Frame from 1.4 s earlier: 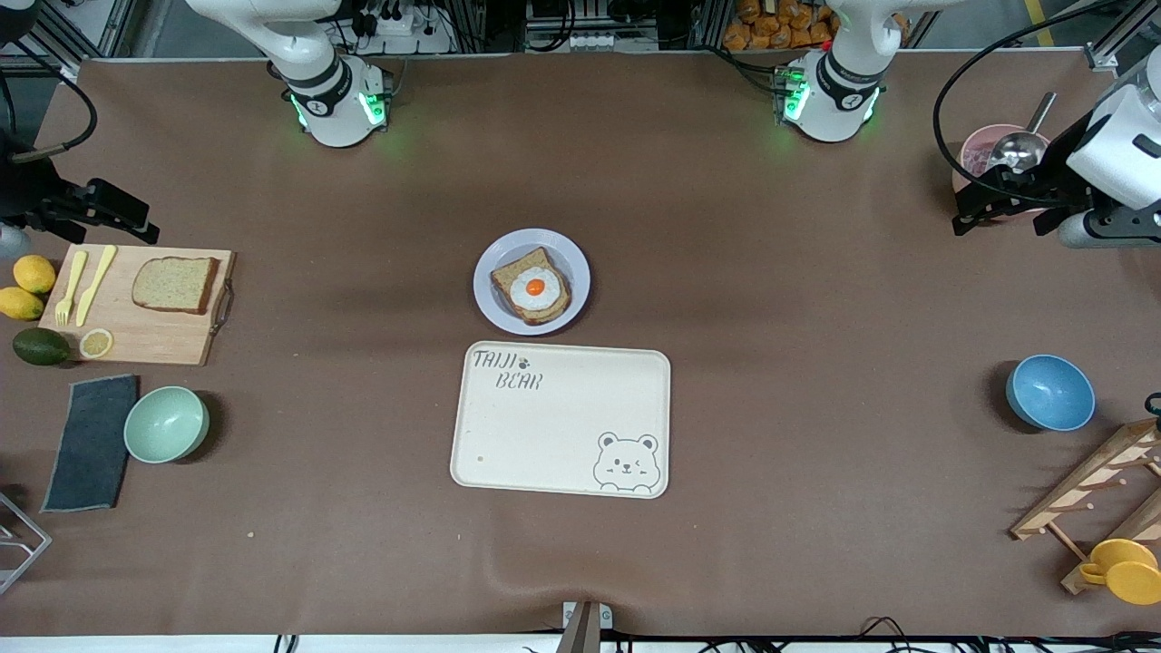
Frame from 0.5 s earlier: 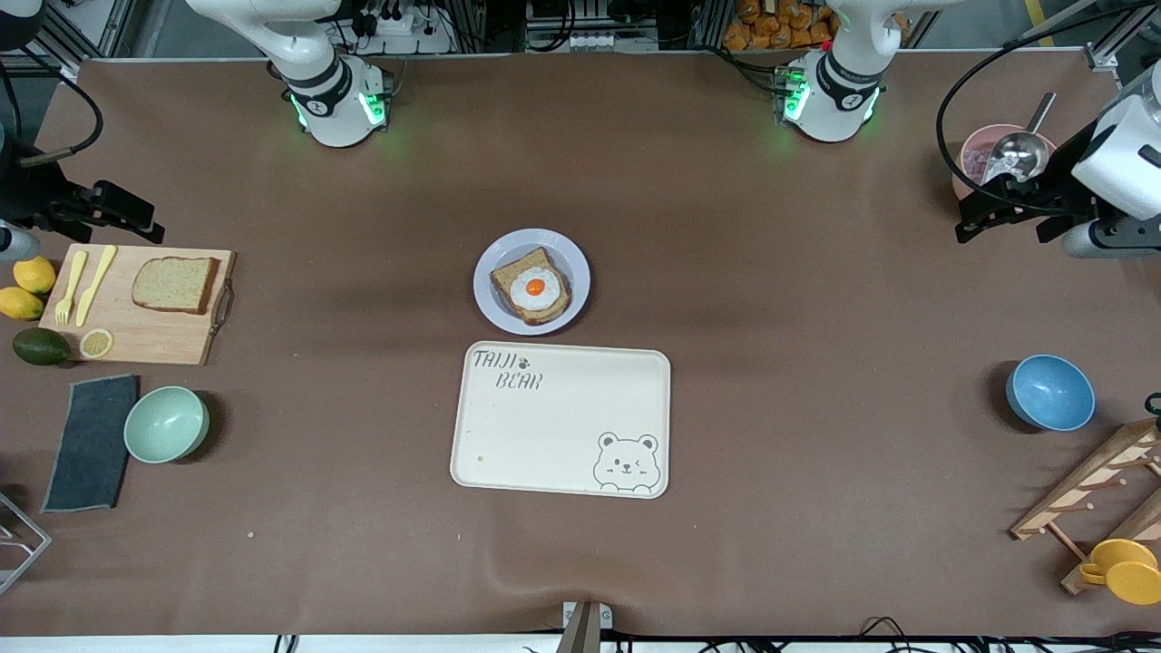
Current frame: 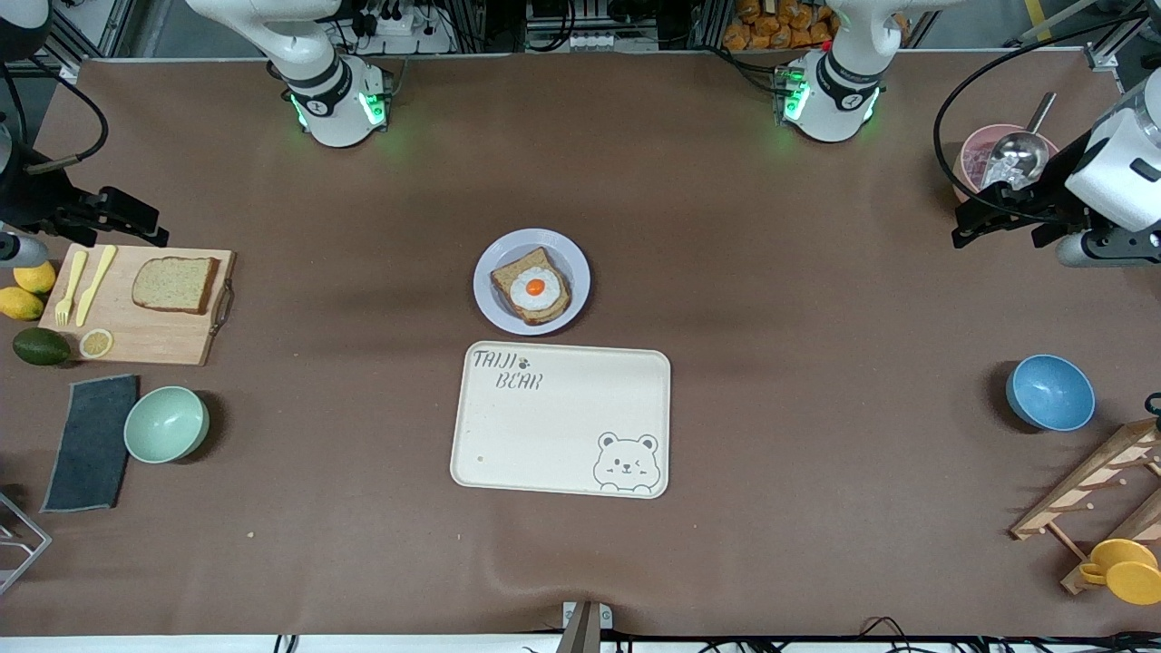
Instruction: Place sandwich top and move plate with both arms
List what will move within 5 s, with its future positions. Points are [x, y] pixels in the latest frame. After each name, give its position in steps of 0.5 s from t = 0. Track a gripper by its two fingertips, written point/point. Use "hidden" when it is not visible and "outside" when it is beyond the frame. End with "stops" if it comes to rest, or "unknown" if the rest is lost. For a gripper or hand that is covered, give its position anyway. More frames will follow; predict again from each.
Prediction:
robot's left gripper: [957, 242]/[1031, 241] [961, 243]/[1034, 241] [967, 243]/[1039, 241] [969, 244]/[1041, 241] [975, 245]/[1047, 241] [972, 245]/[1044, 241] [969, 244]/[1041, 241] [972, 252]/[1043, 249] [978, 255]/[1049, 251] stops
robot's right gripper: [97, 241]/[164, 241] [103, 254]/[164, 258] [78, 282]/[129, 286] [60, 278]/[108, 278] [88, 282]/[130, 282] [94, 279]/[135, 279] [110, 279]/[149, 278] [118, 278]/[154, 277] [134, 275]/[144, 275] [135, 274]/[138, 274] [122, 273]/[125, 273]

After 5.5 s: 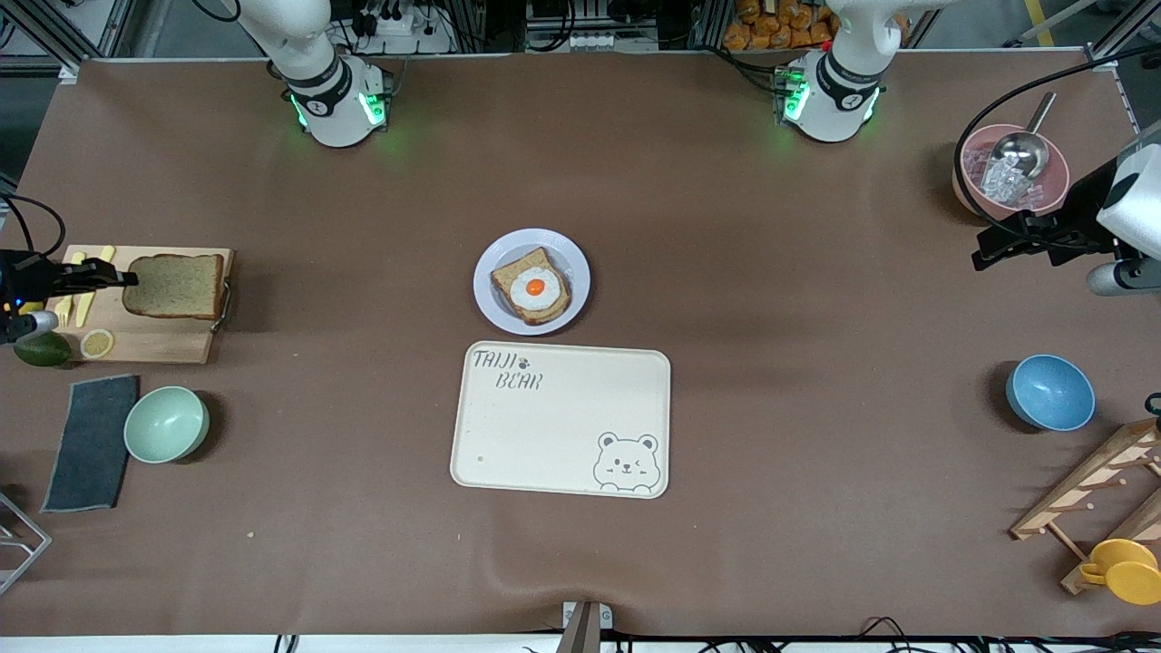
plain bread slice: [174, 287] [280, 281] [386, 276] [481, 250] hidden hidden hidden hidden hidden hidden hidden
robot's left gripper: [978, 265]/[1048, 259] [972, 273]/[1041, 268] [967, 277]/[1035, 273] [967, 279]/[1034, 274] [967, 279]/[1034, 274] [967, 279]/[1034, 274] [967, 279]/[1034, 274] [966, 280]/[1033, 275] [964, 284]/[1032, 279] [949, 291]/[1012, 287] [871, 307]/[918, 307]
robot's right gripper: [132, 280]/[135, 278] [214, 304]/[216, 301] [353, 304]/[354, 300] [468, 289]/[468, 285] [519, 284]/[517, 281] [524, 302]/[522, 299] [522, 304]/[521, 301] [521, 311]/[519, 308] [536, 307]/[533, 300] [538, 332]/[521, 291] [480, 366]/[468, 313]

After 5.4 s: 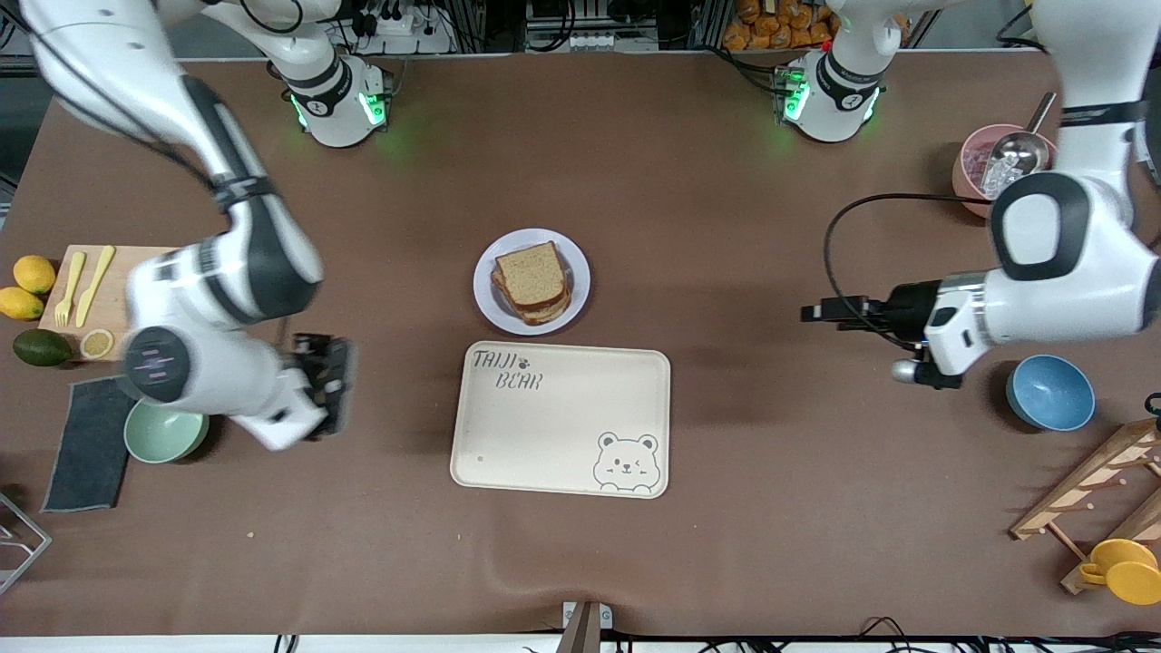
robot's left gripper: [803, 316]/[836, 323] [733, 303]/[758, 312] [675, 295]/[687, 306] [627, 284]/[637, 297] [608, 274]/[616, 285] [595, 277]/[602, 287] [585, 277]/[592, 285] [580, 278]/[586, 286] stops
robot's right gripper: [325, 419]/[333, 362] [186, 418]/[227, 366] [168, 330]/[220, 294] [123, 293]/[184, 274] [76, 251]/[146, 252] [45, 213]/[121, 214] [39, 229]/[115, 231] [53, 251]/[127, 255] [43, 250]/[116, 257] [33, 249]/[107, 257] [30, 250]/[103, 258]

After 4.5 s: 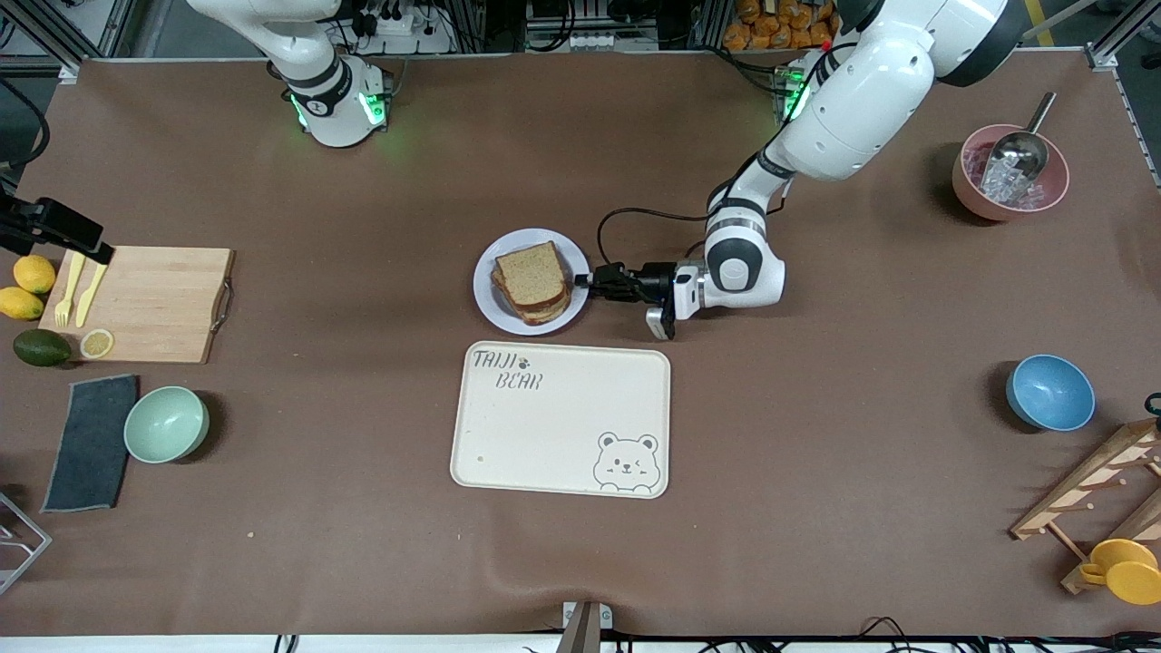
plain bread slice: [530, 276] [529, 276] [528, 276] [528, 274] [528, 274] [529, 279] [534, 292] [541, 308] [559, 338] [574, 367] [598, 388]
pale lavender plate: [532, 281] [532, 281] [532, 281] [530, 281] [530, 281] [530, 285] [533, 298] [540, 315] [557, 345] [571, 374] [594, 393]
bread slice with fried egg: [532, 287] [532, 287] [532, 287] [530, 287] [530, 287] [530, 291] [534, 304] [541, 320] [559, 352] [573, 381] [596, 401]
robot's left gripper: [575, 281]/[580, 287] [576, 283]/[579, 287] [577, 284]/[579, 287] [577, 285]/[578, 286] [577, 285]/[578, 286] [579, 289]/[580, 290] [578, 293]/[579, 294] [592, 312]/[593, 313] [612, 340]/[612, 341] [625, 366]/[626, 367] [650, 383]/[650, 384]

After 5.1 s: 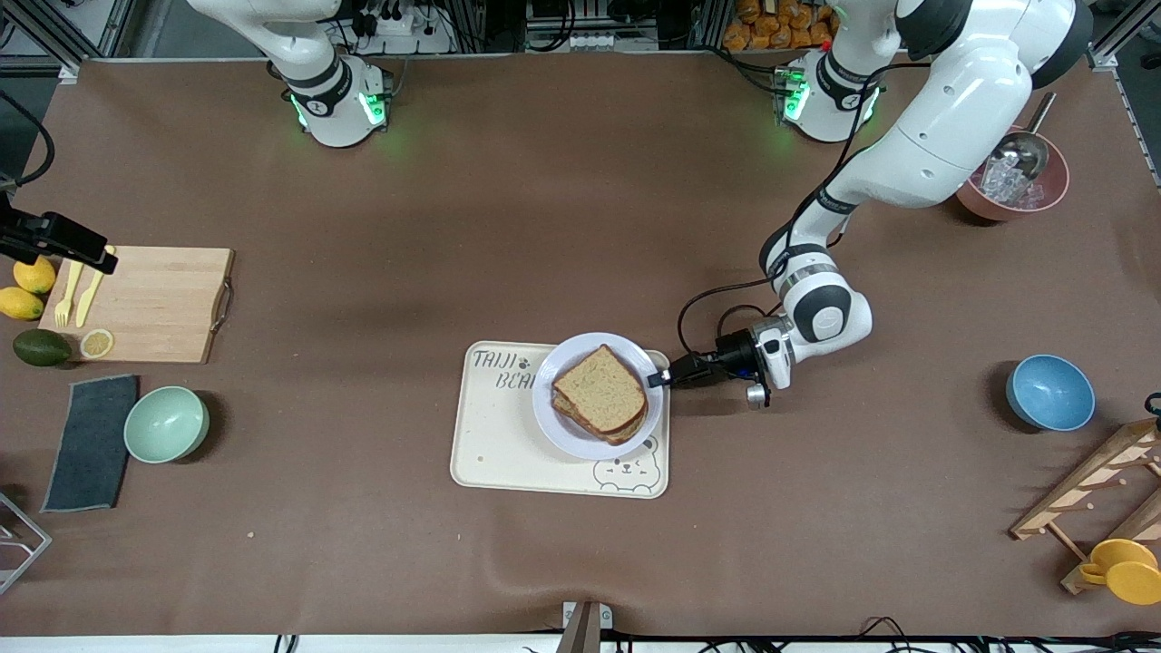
robot's left gripper: [650, 384]/[650, 384] [644, 384]/[645, 384] [646, 388]/[651, 391] [657, 396]/[661, 398] [685, 397]/[689, 399] [767, 382]/[773, 383] [875, 354]/[888, 354] [929, 300]/[976, 306] [982, 257]/[1059, 259] [1000, 226]/[1080, 226] [996, 222]/[1074, 223]

